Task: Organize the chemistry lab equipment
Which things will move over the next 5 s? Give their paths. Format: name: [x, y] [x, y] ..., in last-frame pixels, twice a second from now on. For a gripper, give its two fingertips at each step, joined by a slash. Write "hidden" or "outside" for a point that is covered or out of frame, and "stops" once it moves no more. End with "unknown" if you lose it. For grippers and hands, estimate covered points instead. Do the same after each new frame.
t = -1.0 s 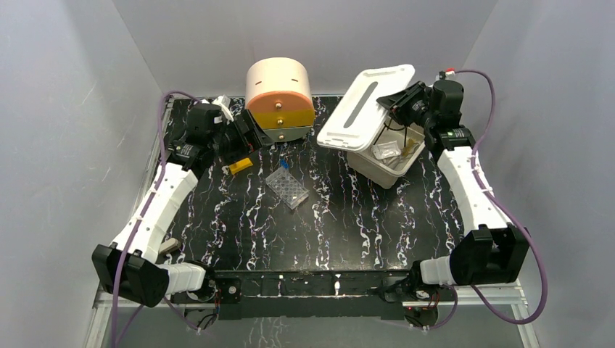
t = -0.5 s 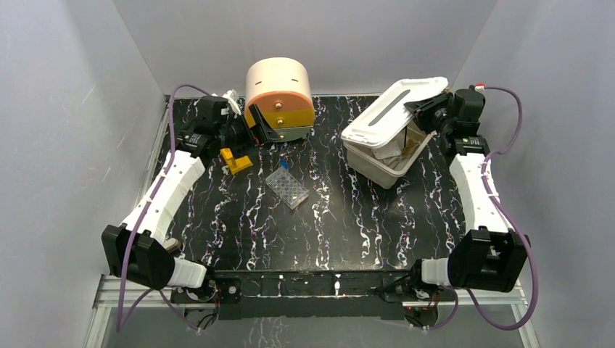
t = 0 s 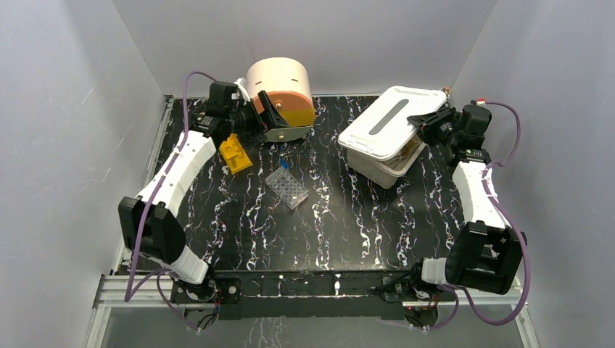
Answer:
white bin lid with grey stripe: [392, 121] [393, 127] [398, 130] [399, 136] [399, 140] [398, 137] [396, 133] stops
robot's left gripper: [267, 137]/[288, 125] [293, 127]/[315, 116] [311, 127]/[332, 118] [320, 130]/[341, 122] [323, 127]/[344, 120] [326, 131]/[347, 125] [330, 137]/[351, 131] [329, 141]/[349, 136] [327, 139]/[346, 135] [324, 136]/[346, 132] [311, 130]/[336, 129]
robot's right gripper: [411, 118]/[412, 122] [413, 128]/[414, 132] [418, 133]/[421, 140] [422, 138]/[428, 148] [423, 148]/[435, 161] [425, 149]/[429, 154] [425, 143]/[429, 147] [423, 138]/[428, 143] [422, 139]/[428, 146] [423, 137]/[433, 148] [429, 119]/[445, 134]

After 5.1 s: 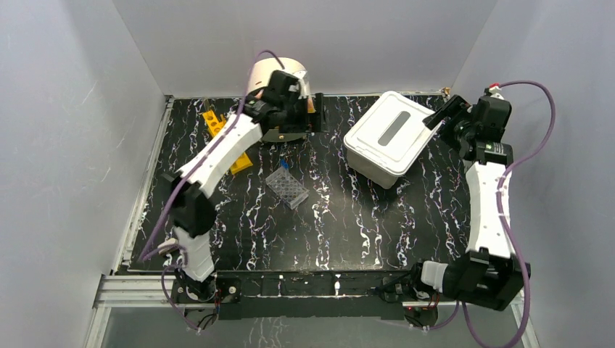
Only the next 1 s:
robot's left gripper: [302, 130]/[328, 129] [229, 171]/[261, 166] [187, 177]/[222, 167]
robot's right gripper: [425, 120]/[444, 135] [418, 165]/[444, 179] [439, 171]/[469, 187]

